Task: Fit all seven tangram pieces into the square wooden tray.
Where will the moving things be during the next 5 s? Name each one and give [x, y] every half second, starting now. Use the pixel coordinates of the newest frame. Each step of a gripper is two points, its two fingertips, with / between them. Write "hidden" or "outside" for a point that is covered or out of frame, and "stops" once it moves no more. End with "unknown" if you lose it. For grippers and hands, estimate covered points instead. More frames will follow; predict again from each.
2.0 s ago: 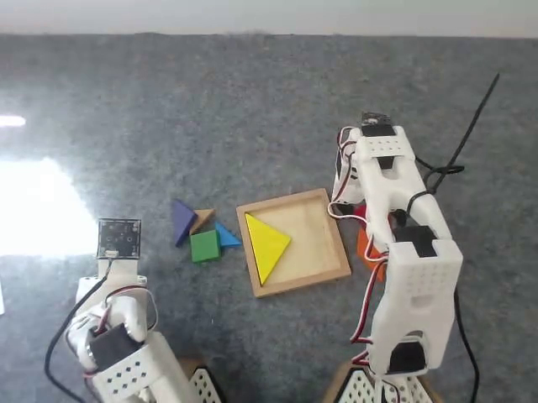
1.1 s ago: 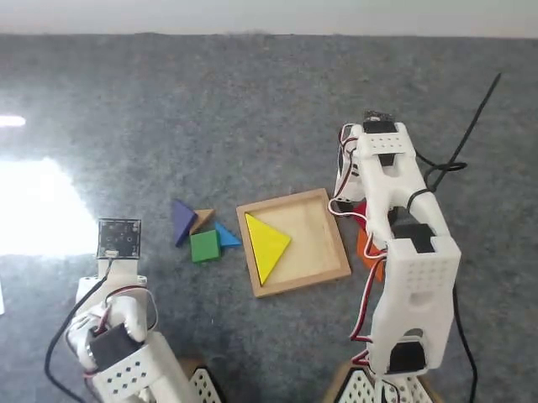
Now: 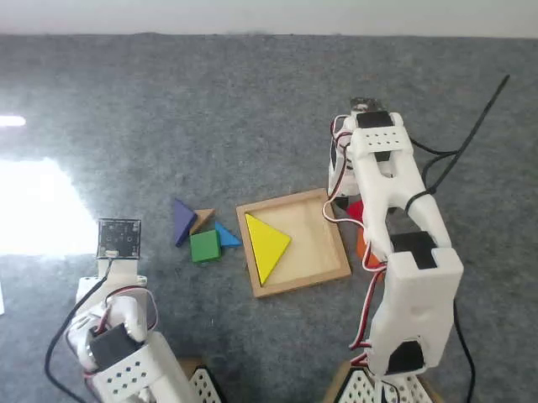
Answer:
red large triangle: [370, 208] [368, 208] [368, 206] [367, 203] [367, 203] [367, 202] [367, 199] [367, 195] [367, 191] [368, 188] [370, 184]
right gripper: [343, 207]/[384, 201] [339, 211]/[381, 206] [340, 209]/[382, 203] [341, 205]/[382, 199] [341, 206]/[382, 200] [341, 208]/[382, 204] [341, 200]/[380, 203] [341, 191]/[378, 202] [342, 183]/[377, 200] [347, 175]/[381, 194] [352, 167]/[385, 189]

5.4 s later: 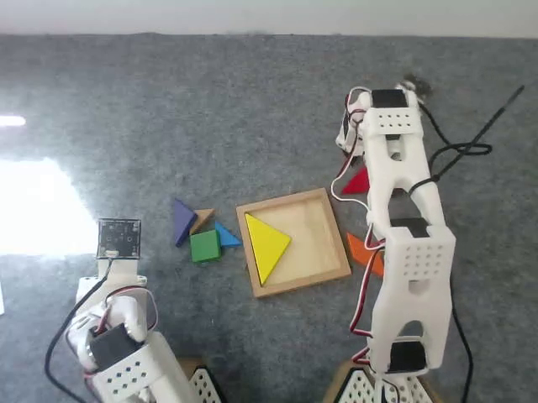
right gripper: [356, 161]/[388, 184] [361, 157]/[389, 184] [371, 155]/[395, 183] [361, 157]/[388, 182] [354, 158]/[383, 181] [356, 157]/[384, 180] [360, 155]/[386, 179] [359, 154]/[384, 177] [356, 154]/[381, 175] [357, 155]/[379, 174] [359, 155]/[378, 172]

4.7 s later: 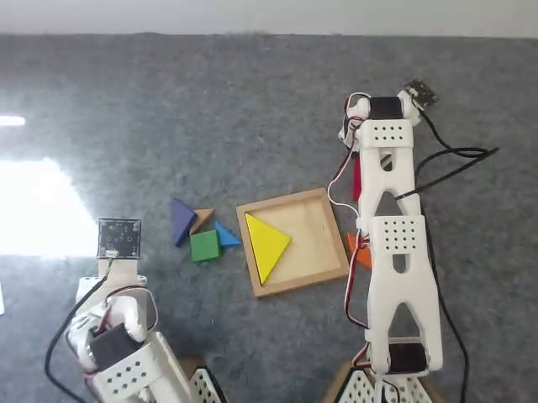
red large triangle: [370, 172] [370, 171] [358, 156] [318, 163] [294, 189] [280, 214] [280, 207] [281, 202] stops
square wooden tray: [293, 243] [293, 243] [293, 243] [293, 243] [293, 243] [292, 243] [289, 233] [288, 227] stops
yellow large triangle: [266, 245] [266, 245] [266, 245] [266, 245] [266, 245] [265, 248] [263, 238] [261, 232] stops
right gripper: [359, 155]/[379, 173] [359, 155]/[377, 171] [346, 142]/[367, 155] [303, 157]/[328, 155] [288, 197]/[294, 179] [287, 229]/[276, 205] [287, 230]/[274, 199] [300, 216]/[293, 180] [348, 237]/[360, 202] [368, 271]/[380, 238] [363, 274]/[374, 243]

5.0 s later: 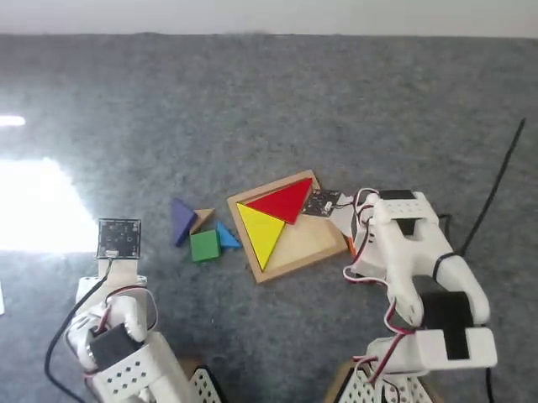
orange parallelogram: [365, 253] [365, 256] [365, 259] [371, 261] [375, 261] [377, 261] [348, 241] [318, 221] [317, 216] [322, 217] [321, 214]
square wooden tray: [288, 227] [286, 228] [285, 229] [285, 229] [285, 229] [285, 229] [285, 229] [285, 229] [296, 226] stops
yellow large triangle: [261, 232] [260, 233] [259, 233] [259, 233] [259, 233] [259, 233] [259, 233] [259, 233] [271, 230] stops
right gripper: [363, 274]/[374, 243] [358, 272]/[372, 243] [353, 270]/[369, 243] [360, 275]/[373, 249] [367, 273]/[381, 252] [367, 267]/[386, 255] [337, 245]/[357, 237] [308, 223]/[328, 220] [295, 215]/[315, 212] [292, 213]/[312, 209] [323, 233]/[342, 226]

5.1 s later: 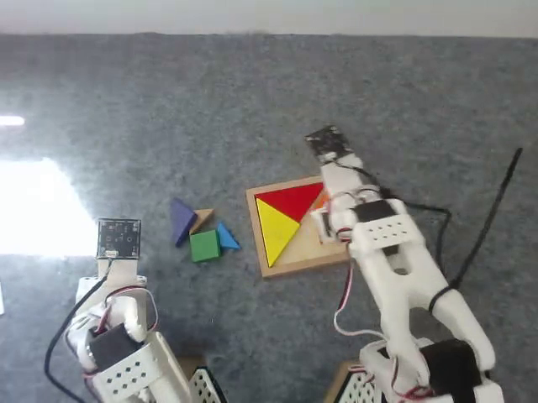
brown small triangle: [201, 218] [201, 218] [201, 218] [201, 218] [201, 218] [201, 218] [201, 218] [193, 220] [186, 222] [182, 223] hidden
left gripper: [123, 277]/[123, 284] [123, 277]/[123, 284] [126, 275]/[127, 281] [131, 272]/[134, 277] [130, 263]/[135, 267] [133, 250]/[142, 253] [141, 238]/[156, 238] [155, 233]/[169, 234] [170, 228]/[183, 229] [177, 221]/[189, 223] [212, 210]/[223, 215]
right gripper: [331, 238]/[350, 231] [331, 238]/[350, 231] [345, 236]/[363, 230] [369, 232]/[385, 229] [404, 256]/[416, 255] [420, 276]/[429, 275] [417, 280]/[426, 279] [416, 281]/[426, 279] [416, 281]/[425, 279] stops

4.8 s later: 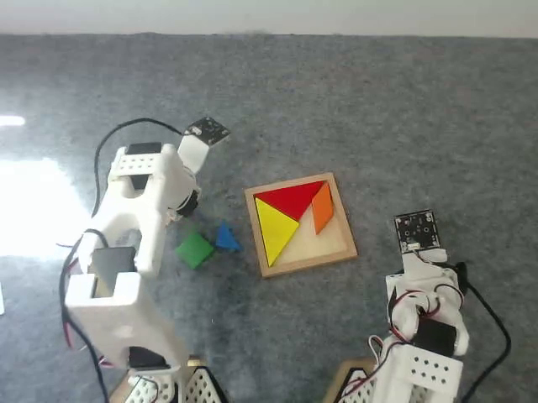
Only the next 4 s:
left gripper: [172, 210]/[183, 215] [271, 210]/[282, 215] [280, 213]/[292, 218] [289, 217]/[302, 221] [297, 220]/[310, 224] [296, 219]/[308, 226] [295, 215]/[306, 223] [297, 218]/[308, 227] [298, 221]/[309, 231]

